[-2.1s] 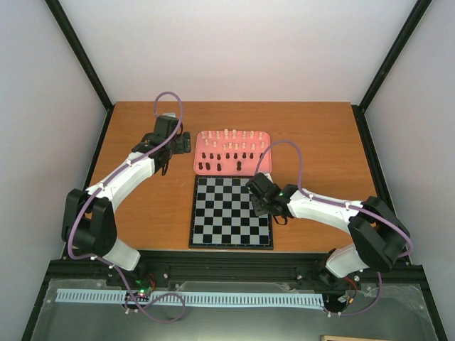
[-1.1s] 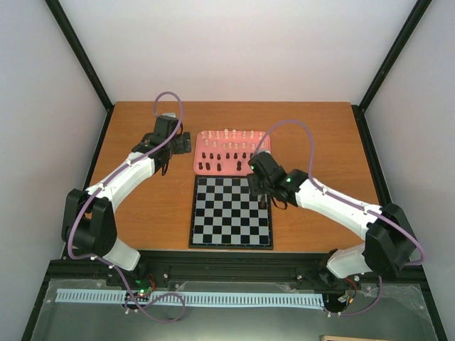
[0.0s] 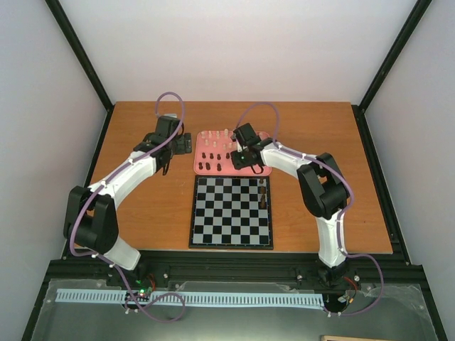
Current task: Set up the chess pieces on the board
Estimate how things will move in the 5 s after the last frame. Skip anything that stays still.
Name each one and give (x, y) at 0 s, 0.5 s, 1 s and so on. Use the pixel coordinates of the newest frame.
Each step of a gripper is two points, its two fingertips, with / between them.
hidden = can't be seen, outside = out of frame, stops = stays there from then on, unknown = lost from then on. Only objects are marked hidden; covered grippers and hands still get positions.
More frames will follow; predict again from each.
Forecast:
robot's right gripper: (234, 162)/(243, 159) (234, 162)/(241, 160) (237, 166)/(241, 165) (237, 159)/(240, 158) (246, 170)/(250, 169) (267, 196)/(271, 195) (264, 206)/(268, 205) (263, 210)/(267, 209) stops

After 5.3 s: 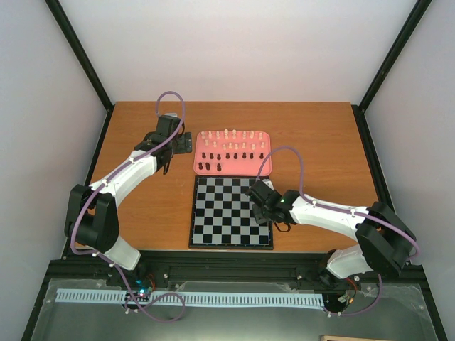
robot's right gripper: (262, 210)/(266, 209) (261, 210)/(265, 209) (261, 211)/(265, 210) (260, 212)/(264, 211) (261, 214)/(267, 212) (258, 217)/(271, 213) (246, 196)/(273, 187) (227, 161)/(244, 155) (214, 164)/(226, 159) (215, 165)/(221, 162) (217, 165)/(220, 164)

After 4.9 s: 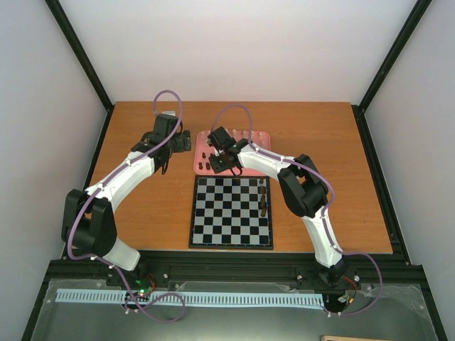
robot's right gripper: (217, 165)/(220, 164) (218, 164)/(220, 163) (228, 152)/(231, 151) (259, 194)/(262, 193) (268, 216)/(270, 215) (266, 219)/(268, 218) (265, 217)/(267, 216) (263, 215)/(265, 215) (262, 216)/(265, 215) stops

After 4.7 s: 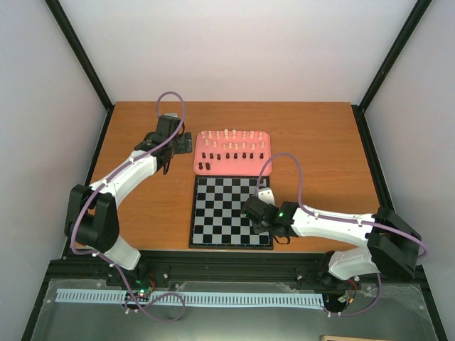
robot's right gripper: (260, 217)/(266, 215) (256, 216)/(270, 213) (243, 191)/(263, 185) (216, 163)/(231, 157) (202, 162)/(213, 157) (204, 165)/(212, 162) (204, 163)/(209, 162) (206, 162)/(207, 161) (210, 161)/(211, 160) (220, 150)/(222, 149) (246, 187)/(247, 186)

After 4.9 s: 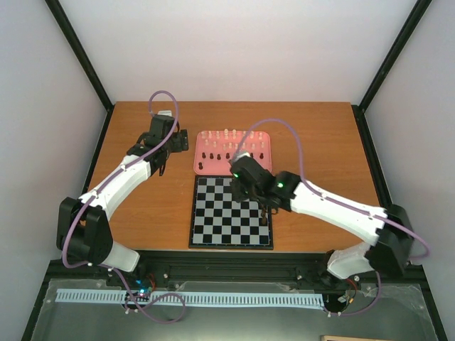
robot's right gripper: (237, 181)/(239, 180) (267, 215)/(269, 214) (264, 219)/(265, 219) (262, 223)/(264, 223) (262, 222)/(264, 221) (261, 222)/(263, 221) (259, 226)/(267, 223) (249, 211)/(265, 206) (211, 170)/(227, 163) (192, 162)/(204, 156) (194, 161)/(204, 156)

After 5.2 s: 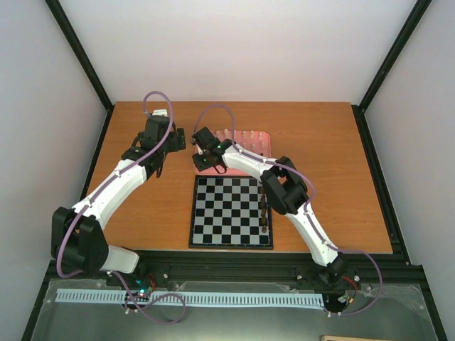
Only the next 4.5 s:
robot's right gripper: (196, 164)/(205, 160) (199, 164)/(203, 163) (201, 156)/(204, 155) (228, 169)/(232, 168) (260, 218)/(264, 217) (264, 233)/(268, 232) (264, 239)/(268, 238) (261, 237)/(265, 236) stops

